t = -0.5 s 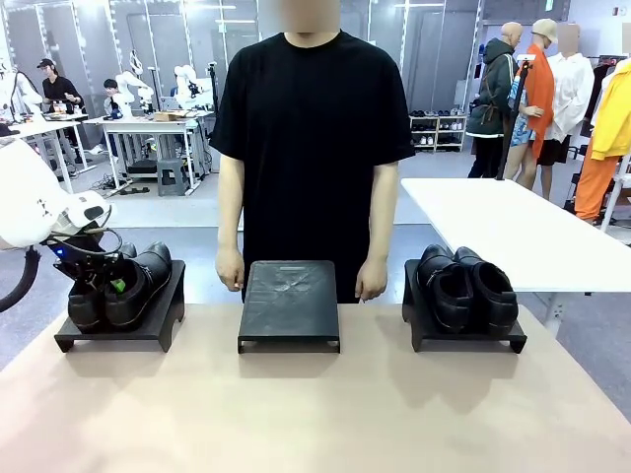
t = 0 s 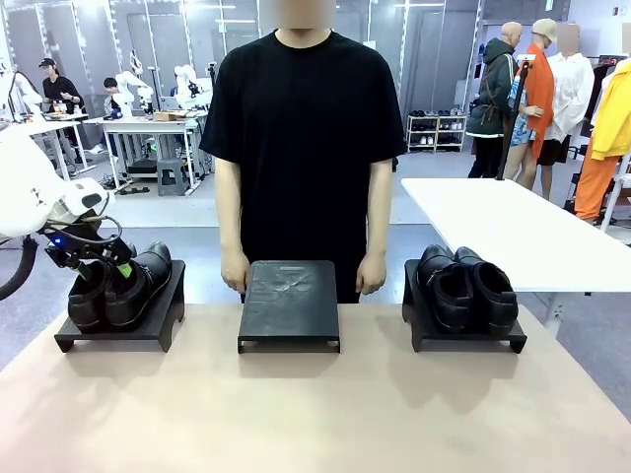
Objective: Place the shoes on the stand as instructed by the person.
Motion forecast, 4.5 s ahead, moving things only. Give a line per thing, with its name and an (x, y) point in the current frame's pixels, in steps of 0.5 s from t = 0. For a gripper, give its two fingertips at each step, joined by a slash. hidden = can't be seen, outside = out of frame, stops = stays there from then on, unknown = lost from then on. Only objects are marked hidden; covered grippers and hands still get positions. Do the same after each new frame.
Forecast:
robot's left gripper: (127, 274)/(90, 275) (128, 273)/(90, 275) (128, 273)/(90, 275) (128, 273)/(90, 275) (108, 261)/(70, 267) outside outside outside stops

